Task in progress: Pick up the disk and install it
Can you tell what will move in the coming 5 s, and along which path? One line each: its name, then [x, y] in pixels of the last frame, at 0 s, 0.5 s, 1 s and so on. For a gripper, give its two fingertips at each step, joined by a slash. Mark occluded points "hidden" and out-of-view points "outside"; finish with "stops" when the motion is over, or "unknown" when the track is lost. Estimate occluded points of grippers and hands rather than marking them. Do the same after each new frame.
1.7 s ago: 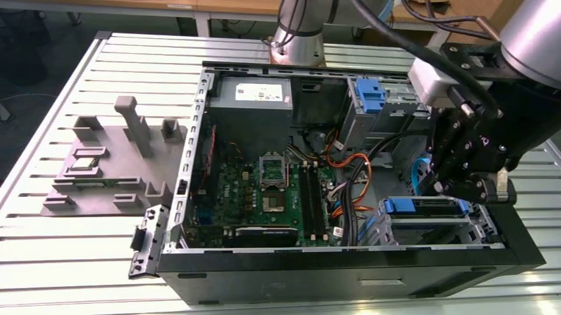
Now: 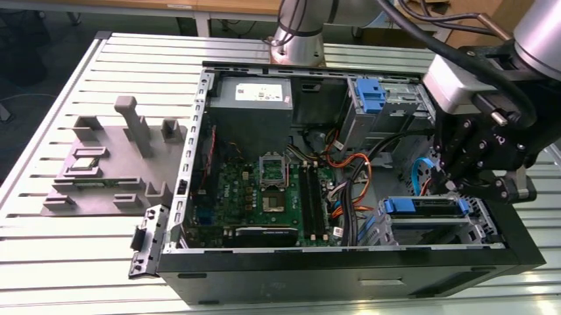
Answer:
multicolored SATA power cable: [430, 186] [431, 185] [432, 184] [433, 183] [434, 182] [435, 181] [436, 180] [438, 179] stops
black robot gripper: [429, 190]/[433, 193] [431, 189]/[435, 193] [433, 188]/[438, 192] [436, 188]/[440, 192] [437, 187]/[441, 191] [439, 186]/[443, 191] [442, 185]/[446, 189] [445, 184]/[450, 188] [448, 183]/[453, 188] [451, 183]/[456, 187] [454, 182]/[459, 187]

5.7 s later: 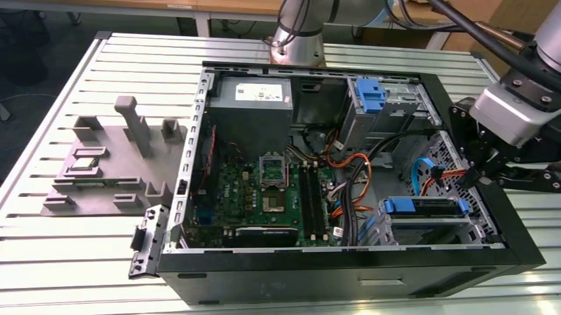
black robot gripper: [458, 182]/[463, 186] [458, 180]/[464, 184] [459, 177]/[464, 181] [460, 175]/[465, 179] [459, 172]/[465, 176] [458, 169]/[463, 173] [459, 169]/[464, 172] [460, 168]/[465, 172] [461, 168]/[467, 171] [463, 167]/[468, 171] [466, 167]/[471, 170]

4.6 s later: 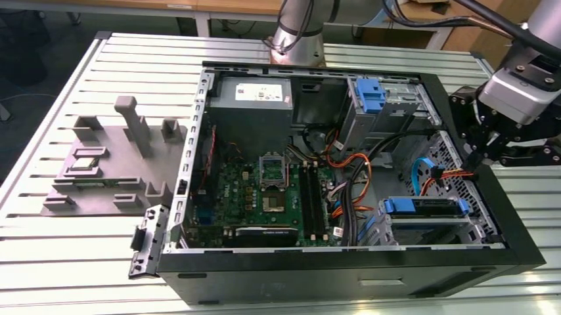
black robot gripper: [463, 167]/[468, 171] [467, 167]/[472, 170] [469, 167]/[474, 170] [468, 167]/[473, 170] [467, 167]/[472, 170] [468, 168]/[474, 171] [467, 168]/[479, 173] [466, 168]/[481, 173] stops

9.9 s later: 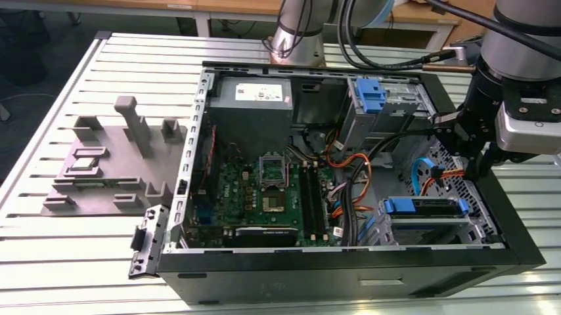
black robot gripper: [465, 176]/[481, 178] [468, 175]/[479, 176] [471, 173]/[477, 175] [470, 175]/[477, 176] [470, 176]/[476, 178] [469, 177]/[476, 179] [470, 179]/[477, 181] [470, 182]/[477, 184] [469, 184]/[476, 187] stops

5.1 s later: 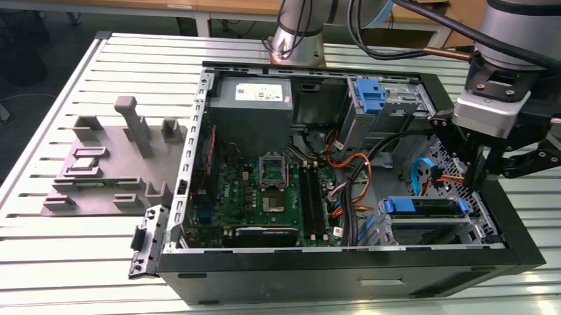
black robot gripper: [465, 186]/[472, 189] [464, 188]/[471, 190] [461, 187]/[468, 190] [458, 185]/[465, 188] [457, 186]/[463, 190] [456, 188]/[462, 192] [456, 189]/[462, 192] [456, 189]/[462, 192] [455, 190]/[461, 193] stops

